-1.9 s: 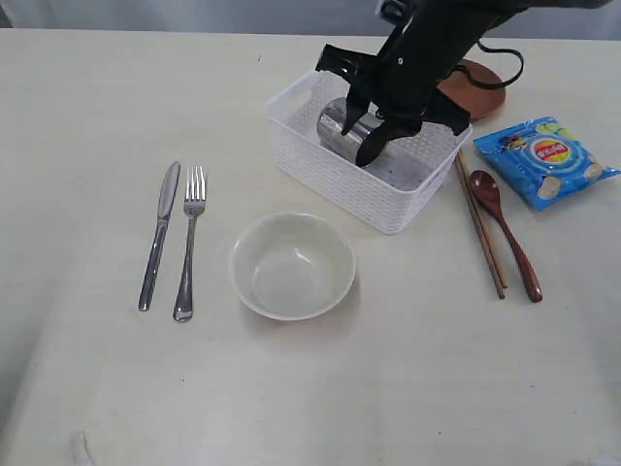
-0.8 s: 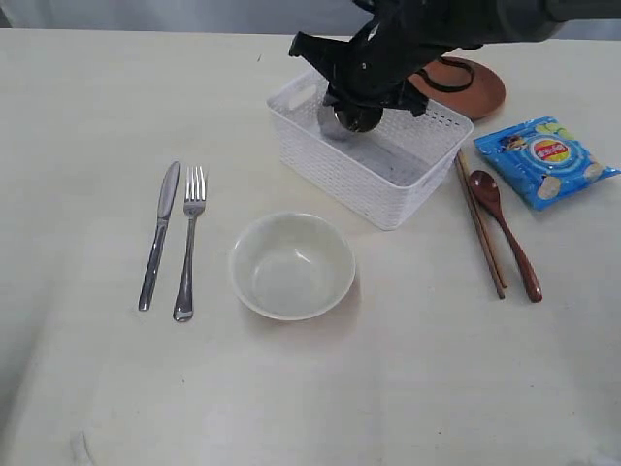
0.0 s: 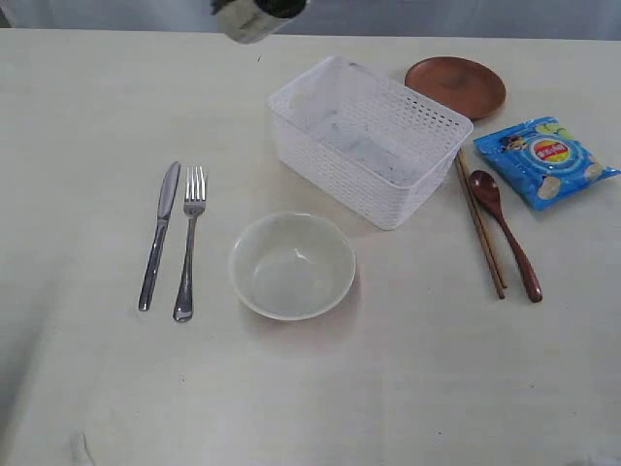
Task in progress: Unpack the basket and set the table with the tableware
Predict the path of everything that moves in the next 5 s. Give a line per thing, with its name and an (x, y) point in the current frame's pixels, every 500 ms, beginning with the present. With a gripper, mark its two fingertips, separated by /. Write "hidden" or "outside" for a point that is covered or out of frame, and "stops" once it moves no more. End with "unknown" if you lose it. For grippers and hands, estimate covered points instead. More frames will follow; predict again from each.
stainless steel mug: (258, 12) (207, 57) (179, 92) (191, 126) (211, 118) (207, 120) stops
robot's right gripper: outside (143, 32)/(150, 31) (149, 91)/(154, 89) (164, 131)/(169, 129) (183, 125)/(188, 124) (181, 127)/(186, 126) (169, 133)/(194, 127) (178, 118)/(204, 112) (162, 107)/(188, 102) (150, 110)/(176, 106) (150, 111)/(175, 106)

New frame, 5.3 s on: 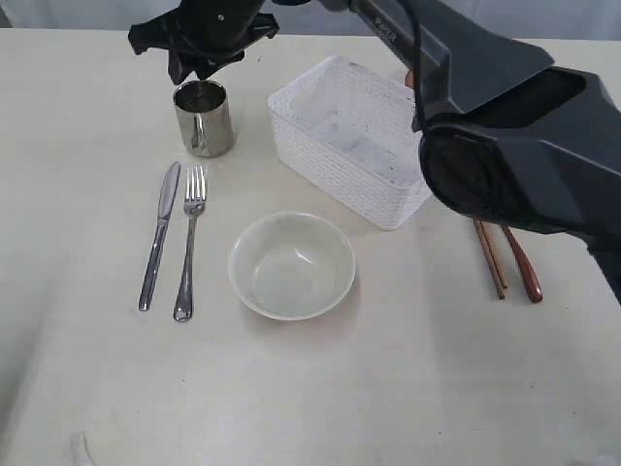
blue chip bag: hidden (545, 161) (545, 161) (545, 161) (545, 161) (545, 161) (545, 161) (538, 161) (548, 105) (525, 49) (478, 43)
robot's right gripper: (167, 81)/(194, 77) (217, 19)/(217, 19) outside (470, 24)/(470, 24) (565, 76)/(565, 76) outside (616, 139)/outside (581, 155)/(593, 181) (609, 105)/(609, 106) (603, 27)/(603, 27) (521, 18)/(521, 18)

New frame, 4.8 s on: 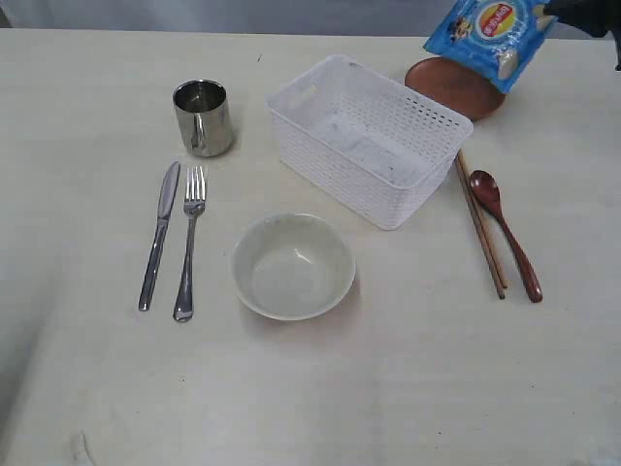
blue chip bag: (493, 29) (456, 64) (462, 70) (461, 74) stops
dark red wooden spoon: (505, 234) (505, 234) (505, 234) (505, 234) (505, 234) (505, 234) (505, 234) (505, 234) (505, 234) (462, 233) (391, 230)
robot's right gripper: (546, 11)/(546, 11) (505, 50)/(505, 51) (514, 28)/(518, 61) (584, 39)/(587, 50) outside outside (535, 175)/(535, 175) (514, 228)/(515, 228) (495, 229)/(528, 229) (503, 238)/(511, 238) (471, 140)/(479, 139)

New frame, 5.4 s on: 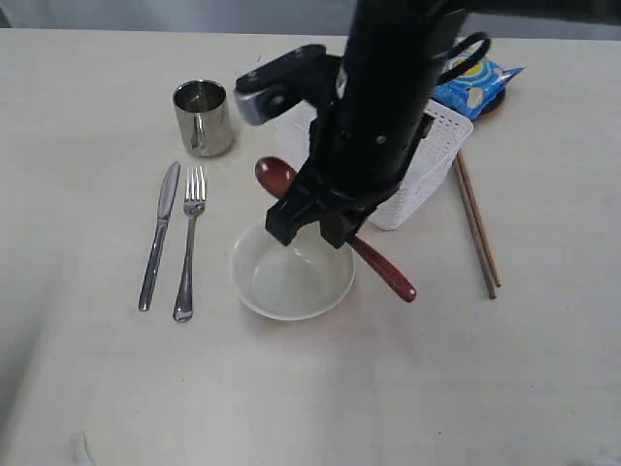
dark red wooden spoon: (334, 228) (330, 257) (332, 270) stops
robot's right gripper: (332, 234)/(340, 228) (324, 270)/(331, 263) (313, 270)/(343, 244) (473, 127)/(514, 118) (488, 205)/(524, 206) (478, 212)/(513, 212) (478, 211)/(513, 212) (470, 217)/(504, 216) (470, 213)/(505, 211) (470, 206)/(504, 203) (476, 202)/(505, 198)

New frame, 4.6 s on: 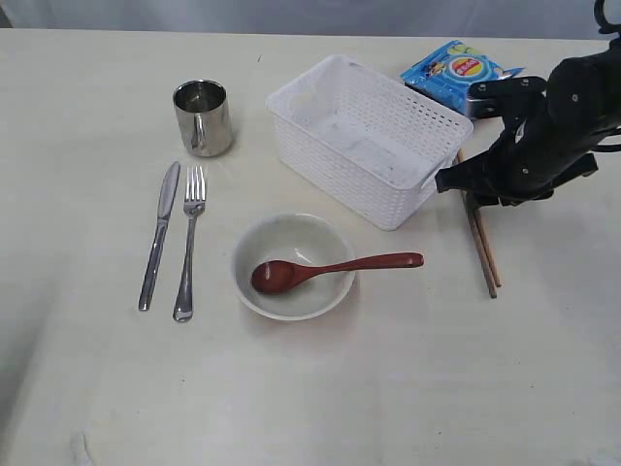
wooden chopstick: (479, 218) (479, 218) (484, 215) (431, 227) (379, 239) (326, 251) (313, 266) stops
robot's right gripper: (471, 204)/(505, 201) (476, 202)/(505, 198) (470, 210)/(498, 207) (490, 206)/(495, 205) (496, 91)/(502, 90) (317, 237)/(322, 236) (308, 256)/(313, 255) (296, 258)/(326, 249) (377, 149)/(416, 132) (522, 168)/(564, 163) (497, 220)/(534, 215)

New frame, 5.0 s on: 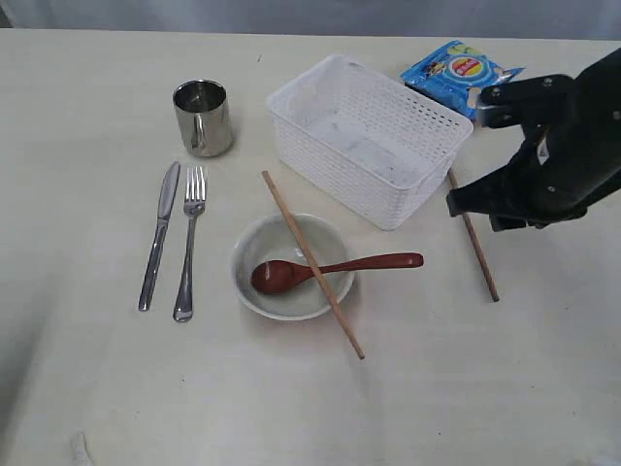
wooden chopstick: (473, 233) (468, 225) (467, 221) (477, 219) (525, 172) (352, 157) (285, 248) (291, 257) (290, 258) (292, 258) (284, 271)
robot's right gripper: (497, 220)/(534, 215) (478, 243)/(511, 242) (456, 207)/(488, 206) (468, 229)/(488, 228) (524, 184)/(529, 185) (359, 181)/(364, 180) (291, 263)/(296, 261) (297, 273)/(302, 272) (296, 274)/(301, 273) (297, 275)/(302, 274) (287, 278)/(313, 270)

